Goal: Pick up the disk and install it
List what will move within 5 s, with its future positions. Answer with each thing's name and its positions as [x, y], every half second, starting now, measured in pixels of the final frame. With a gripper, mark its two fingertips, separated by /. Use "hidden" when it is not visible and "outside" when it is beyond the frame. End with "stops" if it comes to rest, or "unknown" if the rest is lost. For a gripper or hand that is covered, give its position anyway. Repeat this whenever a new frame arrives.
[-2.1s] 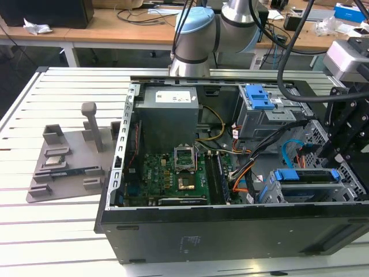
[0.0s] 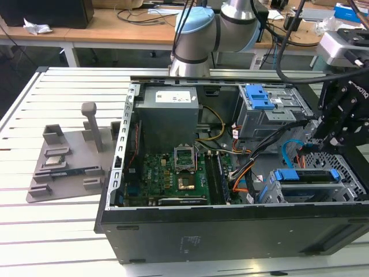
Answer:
multicolored SATA power cable: [303, 155] [303, 155] [303, 155] [303, 155] [303, 155] [306, 159] [308, 161] stops
gripper: [318, 135]/[325, 147] [314, 139]/[320, 150] [313, 140]/[319, 151] [314, 142]/[318, 149] [316, 145]/[317, 147] [321, 153]/[323, 156] [324, 161]/[326, 164] [323, 164]/[325, 167] [323, 165]/[325, 168] stops

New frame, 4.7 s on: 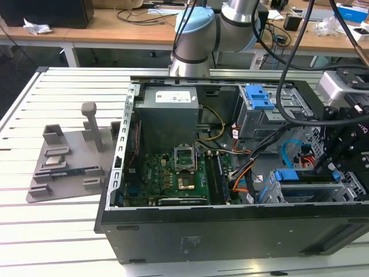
gripper: [322, 167]/[324, 170] [320, 165]/[324, 172] [325, 158]/[329, 165] [332, 151]/[332, 151] [338, 143]/[338, 143] [338, 143]/[338, 143] [336, 140]/[340, 146] [323, 135]/[328, 144] [304, 141]/[309, 150] [305, 143]/[308, 148] [306, 146]/[308, 149]

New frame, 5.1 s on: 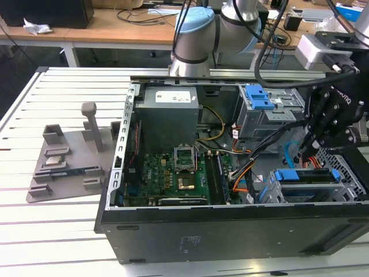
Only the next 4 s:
gripper: [308, 148]/[309, 151] [310, 158]/[311, 161] [309, 162]/[311, 165] [310, 161]/[311, 164] [311, 162]/[312, 165] [310, 163]/[312, 166] [309, 165]/[310, 168] [309, 165]/[310, 168] [313, 152]/[317, 158]

